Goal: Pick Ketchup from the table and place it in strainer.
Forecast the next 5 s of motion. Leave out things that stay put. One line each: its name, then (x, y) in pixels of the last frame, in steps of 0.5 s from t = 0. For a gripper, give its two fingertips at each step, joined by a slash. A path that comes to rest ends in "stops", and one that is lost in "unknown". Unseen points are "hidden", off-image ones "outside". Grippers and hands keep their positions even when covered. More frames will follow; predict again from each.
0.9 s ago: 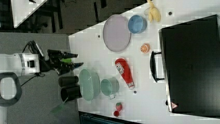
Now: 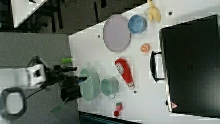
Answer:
red ketchup bottle: (125, 72) (125, 72) (125, 72) (125, 72) (124, 73) (120, 72) (100, 72) (83, 77) (71, 83) (79, 83) (87, 82)
black robot gripper: (87, 78)/(77, 69) (101, 73)/(91, 70) (116, 68)/(106, 71) (122, 67)/(112, 71) (126, 68)/(116, 72) (125, 68)/(115, 72) (106, 66)/(94, 71) (89, 72)/(78, 77) (77, 79)/(66, 83) (82, 80)/(73, 83) (87, 81)/(79, 83)

